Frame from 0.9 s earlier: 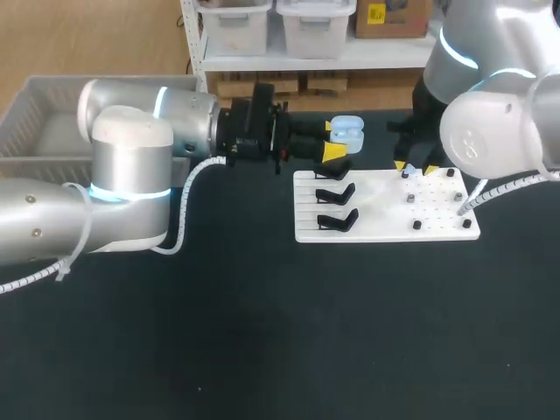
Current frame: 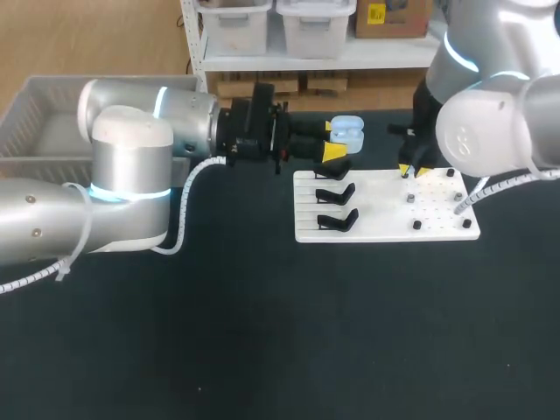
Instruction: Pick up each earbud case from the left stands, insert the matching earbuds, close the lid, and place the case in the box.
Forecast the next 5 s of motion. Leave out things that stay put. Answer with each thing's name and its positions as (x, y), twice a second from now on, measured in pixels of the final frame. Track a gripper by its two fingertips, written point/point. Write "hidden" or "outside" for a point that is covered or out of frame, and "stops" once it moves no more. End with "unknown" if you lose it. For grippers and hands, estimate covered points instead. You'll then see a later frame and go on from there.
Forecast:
light blue earbud: (409, 171) (409, 161) (411, 135) (409, 115) (391, 118) (373, 120) (357, 123) (351, 127) (346, 130) stops
robot's right gripper: (406, 173)/(416, 174) (405, 162)/(414, 164) (412, 137)/(422, 139) (402, 115)/(412, 115) (366, 119)/(376, 117) (364, 118)/(374, 116) (352, 125)/(360, 122) (344, 128)/(353, 125) (341, 129)/(349, 125) stops

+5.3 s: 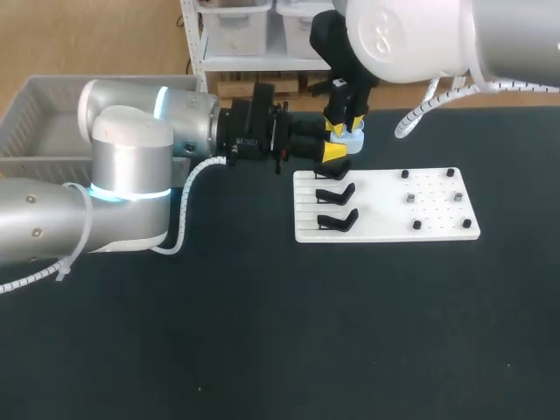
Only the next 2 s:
robot's right gripper: (339, 133)/(347, 130) (338, 104)/(380, 93) (345, 107)/(397, 101) (352, 120)/(404, 114) (355, 111)/(408, 106)

